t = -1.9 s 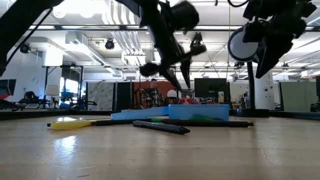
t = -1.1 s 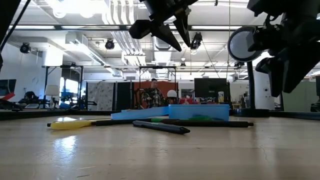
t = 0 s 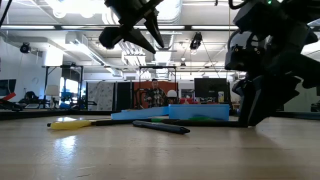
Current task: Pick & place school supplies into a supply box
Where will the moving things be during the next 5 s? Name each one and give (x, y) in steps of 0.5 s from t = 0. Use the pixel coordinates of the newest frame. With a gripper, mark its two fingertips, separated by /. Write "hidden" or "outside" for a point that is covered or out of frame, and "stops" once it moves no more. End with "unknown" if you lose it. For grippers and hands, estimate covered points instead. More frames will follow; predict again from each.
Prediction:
robot's left gripper: (156, 51)/(163, 46) (145, 53)/(151, 49) (144, 56)/(150, 52) (144, 56)/(150, 52) (146, 54)/(152, 50) (148, 52)/(154, 47) (148, 52)/(153, 48) (147, 54)/(152, 50) (144, 60)/(150, 56) (142, 63)/(148, 59) (141, 65)/(147, 61)
robot's right gripper: (250, 124)/(241, 124) (237, 138)/(232, 136) (242, 130)/(239, 129) (250, 134)/(249, 134) (260, 102)/(259, 102) (221, 89)/(222, 90) (203, 104)/(207, 107) (239, 87)/(237, 90) (250, 97)/(247, 102) (230, 109)/(229, 112) (211, 107)/(211, 109)

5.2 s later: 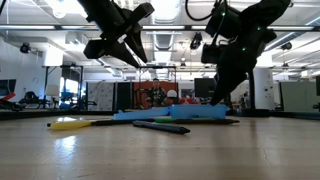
brown pen: (206, 122) (206, 122) (206, 122) (206, 122) (206, 121) (204, 89) (202, 74) (203, 81) (204, 86) (205, 93) (198, 110)
robot's left gripper: (141, 65)/(147, 61) (141, 65)/(147, 61) (141, 66)/(147, 62) (142, 67)/(148, 63) (142, 67)/(148, 63) (145, 64)/(151, 60) (149, 61)/(155, 56) (152, 59)/(157, 53) (152, 61)/(158, 56) (154, 59)/(160, 54) (155, 60)/(161, 55)
robot's right gripper: (213, 103)/(212, 104) (238, 112)/(231, 113) (225, 125)/(222, 123) (231, 133)/(227, 130) (226, 125)/(226, 125) (224, 101)/(223, 101) (215, 73)/(215, 74) (212, 79)/(213, 80) (213, 88)/(214, 89) (211, 94)/(213, 95) (195, 104)/(197, 105)

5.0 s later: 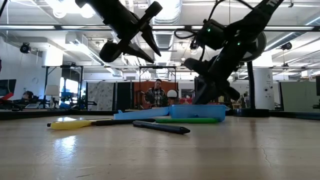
blue plastic supply box: (175, 113) (175, 113) (175, 113) (175, 113) (175, 113) (175, 113) (183, 113) stops
thin pencil with black end: (81, 122) (81, 122) (81, 122) (81, 122) (83, 121) (88, 118) (162, 51) (199, 89) hidden hidden hidden
robot's left gripper: (155, 60)/(161, 55) (112, 81)/(119, 78) (82, 101)/(93, 100) (79, 119)/(89, 117) (77, 130)/(84, 129) (92, 121)/(92, 121) (161, 54)/(161, 53) (199, 89)/(199, 88) (192, 97)/(199, 92) (157, 76)/(167, 73) (125, 76)/(137, 75)
robot's right gripper: (195, 104)/(197, 105) (190, 85)/(198, 91) (194, 82)/(202, 88) (194, 81)/(202, 87) (195, 82)/(203, 87) (197, 70)/(204, 75) (206, 58)/(213, 64) (214, 51)/(221, 57) (217, 53)/(222, 57) (215, 55)/(219, 59) (213, 63)/(215, 68)

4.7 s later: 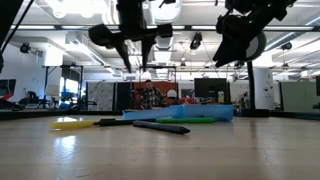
yellow pen: (73, 125) (73, 125) (73, 125) (73, 125) (73, 125) (75, 124) (78, 123) (110, 107) (186, 70) (195, 101) hidden
robot's left gripper: (133, 73)/(145, 72) (118, 80)/(131, 78) (85, 73)/(98, 70) (89, 85)/(101, 81) (80, 106)/(91, 104) (80, 125)/(91, 126) (87, 133)/(89, 133) (104, 90)/(106, 89) (184, 70)/(185, 69) (195, 99)/(195, 99) (173, 69)/(174, 68)
robot's right gripper: (214, 60)/(216, 66) (212, 61)/(214, 67) (212, 60)/(214, 67) (212, 61)/(214, 67) (212, 61)/(214, 67) (212, 61)/(214, 68) (212, 62)/(214, 68) (212, 64)/(217, 70) (211, 53)/(216, 60) (220, 58)/(226, 64) (230, 59)/(228, 66)

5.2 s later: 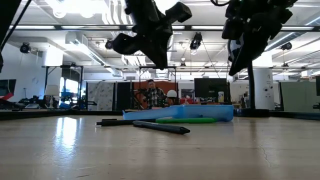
green pen: (186, 120) (186, 120) (186, 120) (186, 120) (186, 120) (188, 115) (190, 108) (44, 144) (4, 143) (6, 141) (6, 141)
robot's left gripper: (164, 68)/(166, 67) (163, 91)/(165, 90) (154, 91)/(155, 90) (145, 91)/(146, 90) (144, 86)/(145, 85) (145, 82)/(147, 81) (154, 68)/(155, 67) (148, 59)/(150, 58) (106, 73)/(108, 73) (25, 40)/(45, 36) outside
robot's right gripper: (235, 67)/(230, 74) (248, 81)/(238, 90) (228, 119)/(222, 121) (203, 120)/(199, 119) (205, 124)/(202, 123) (215, 127)/(214, 127) (211, 88)/(210, 89) (218, 81)/(218, 81) (222, 89)/(222, 89) (220, 88)/(220, 88) (224, 89)/(224, 92)

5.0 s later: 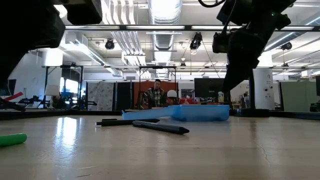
green pen: (6, 141) (12, 143) (18, 140) (64, 106) (145, 73) (183, 79) (191, 102) hidden hidden hidden hidden
robot's left gripper: outside outside outside (68, 102)/(69, 102) (152, 63)/(152, 63) (179, 78)/(179, 78) (189, 99)/(190, 98) (178, 76)/(185, 71) (139, 87)/(148, 84) (129, 111)/(138, 110) (129, 126)/(138, 125)
robot's right gripper: (224, 89)/(224, 92) (227, 91)/(226, 94) (228, 92)/(228, 95) (224, 86)/(225, 88) (220, 59)/(223, 62) (229, 54)/(232, 57) (229, 56)/(232, 59) (229, 62)/(233, 65) (228, 64)/(231, 67) (229, 67)/(232, 69) (232, 71)/(234, 73)

